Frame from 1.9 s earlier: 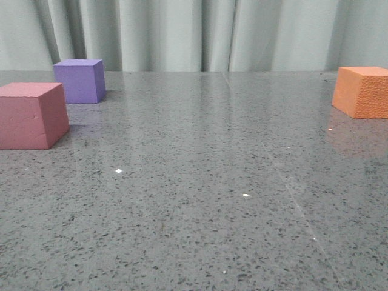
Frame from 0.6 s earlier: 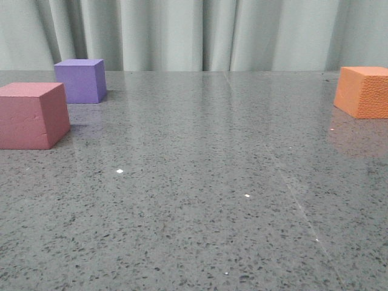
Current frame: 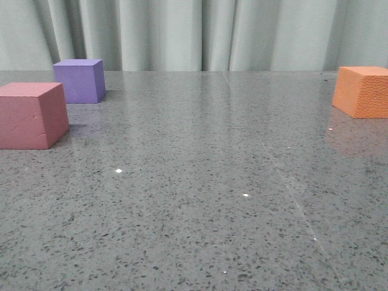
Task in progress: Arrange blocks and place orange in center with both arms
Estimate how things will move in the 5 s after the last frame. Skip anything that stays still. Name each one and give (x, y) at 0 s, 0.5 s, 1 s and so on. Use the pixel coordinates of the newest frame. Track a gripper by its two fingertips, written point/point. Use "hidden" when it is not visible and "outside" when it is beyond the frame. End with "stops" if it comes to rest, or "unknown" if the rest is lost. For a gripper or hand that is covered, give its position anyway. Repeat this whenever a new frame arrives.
orange foam block: (365, 92) (365, 92) (365, 92) (365, 92) (365, 92) (364, 91) (316, 78) (238, 58) (219, 70) (200, 83) (181, 95)
right gripper: outside outside outside (355, 38)/(387, 40) (346, 65)/(387, 68) (343, 89)/(387, 90) (296, 78)/(343, 77) (213, 53)/(267, 52) (194, 43)/(252, 43) (175, 33)/(237, 34) (156, 22)/(222, 25)

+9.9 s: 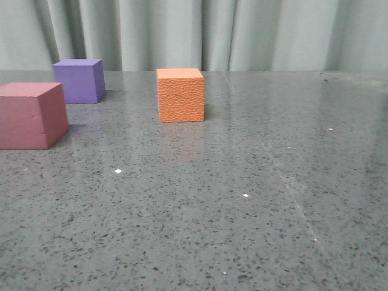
orange foam block: (181, 95) (181, 95) (181, 95) (181, 95) (181, 95) (181, 95) (181, 95) (181, 95) (181, 95) (179, 95) (172, 55)
left gripper: outside outside outside outside outside outside (152, 30)/(218, 22) (149, 49)/(215, 42) (146, 85)/(210, 82) (156, 93)/(204, 92) (147, 49)/(196, 51)

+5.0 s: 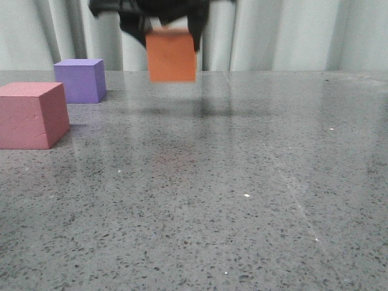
orange foam block: (172, 55) (114, 43) (56, 31) (53, 48) (53, 67) (59, 87) (61, 89) (63, 91) stops
left gripper: (147, 49)/(196, 51) (86, 33)/(140, 40) (24, 17)/(84, 28) (21, 36)/(80, 46) (22, 56)/(80, 66) (29, 73)/(84, 82) (30, 63)/(85, 69) (32, 54)/(85, 56) outside outside outside

